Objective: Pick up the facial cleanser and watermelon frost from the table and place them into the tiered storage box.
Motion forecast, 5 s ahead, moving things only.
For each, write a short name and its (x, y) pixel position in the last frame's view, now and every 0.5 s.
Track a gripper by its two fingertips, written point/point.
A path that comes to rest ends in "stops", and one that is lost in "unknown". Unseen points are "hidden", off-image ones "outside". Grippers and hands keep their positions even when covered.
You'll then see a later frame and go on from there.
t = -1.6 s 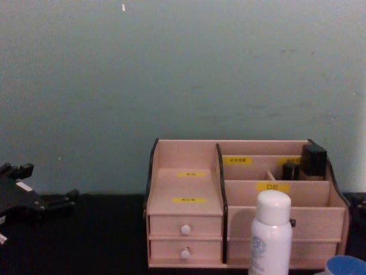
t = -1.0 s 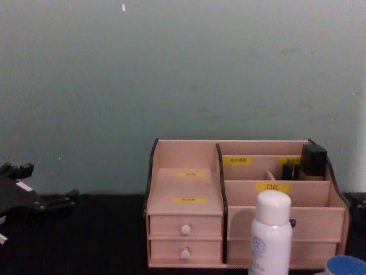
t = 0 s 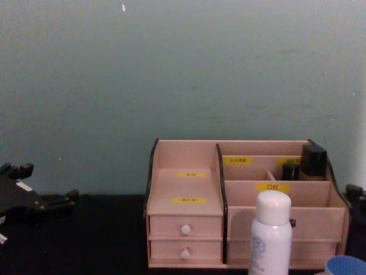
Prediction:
white spray bottle: (271, 251) (271, 251) (271, 251) (271, 251) (271, 251) (271, 251) (271, 251) (271, 250) (271, 249) (272, 234) (273, 197)
robot's right gripper: (352, 191)/outside (325, 222)/(354, 188) (302, 252)/(324, 215) (277, 266)/(299, 232) (263, 263)/(285, 231) (252, 263)/(275, 233) (250, 258)/(274, 230) (251, 257)/(274, 230) (255, 252)/(269, 235) (254, 248)/(268, 231) (261, 180)/(275, 167)

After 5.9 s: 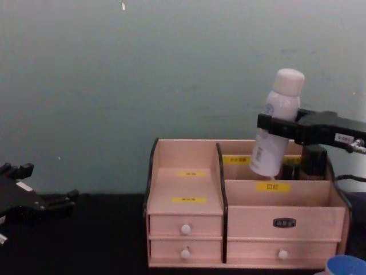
white spray bottle: (277, 123) (266, 126) (260, 131) (259, 147) (259, 155) (258, 157) (256, 159) stops
robot's right gripper: (263, 120)/(280, 114) (252, 124)/(269, 117) (246, 129)/(263, 122) (245, 146)/(262, 139) (245, 156)/(262, 149) (244, 156)/(263, 148) (240, 158)/(268, 147) (252, 136)/(281, 123) (289, 139)/(319, 126) (340, 198)/outside (354, 250)/outside

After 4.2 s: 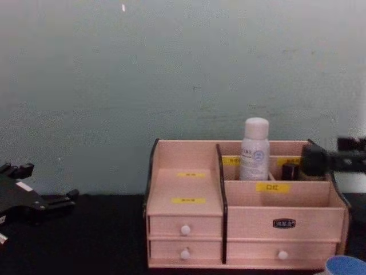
frosted jar with blue lid: (344, 273) (344, 273) (344, 273) (344, 273) (344, 273) (344, 273) (344, 273) (344, 273) (342, 273) (339, 272) (310, 250)
robot's right gripper: (309, 155)/(339, 142) (351, 222)/outside (353, 262)/outside outside outside outside/(365, 264) outside/(364, 263) outside/(362, 264) outside/(360, 266) outside/(359, 267) (312, 256)/(328, 237)

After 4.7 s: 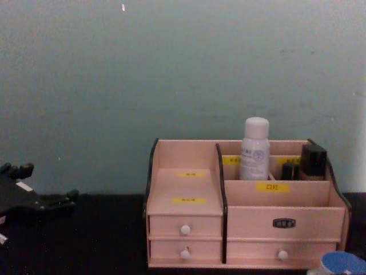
frosted jar with blue lid: (339, 272) (291, 236) (244, 200) (211, 176) (197, 171) (188, 168) (188, 168) (187, 171) (186, 176) stops
robot's right gripper: outside/(354, 263) (281, 229)/(297, 211) (230, 181)/(248, 166) (200, 170)/(218, 154) (184, 162)/(202, 148) (179, 162)/(197, 150) (178, 164)/(197, 152) (178, 164)/(197, 152) (175, 166)/(201, 150) (176, 162)/(202, 145) (200, 146)/(227, 127)

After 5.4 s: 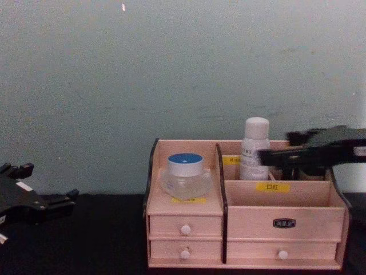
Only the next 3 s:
robot's right gripper: (260, 158)/(287, 139) outside outside outside stops

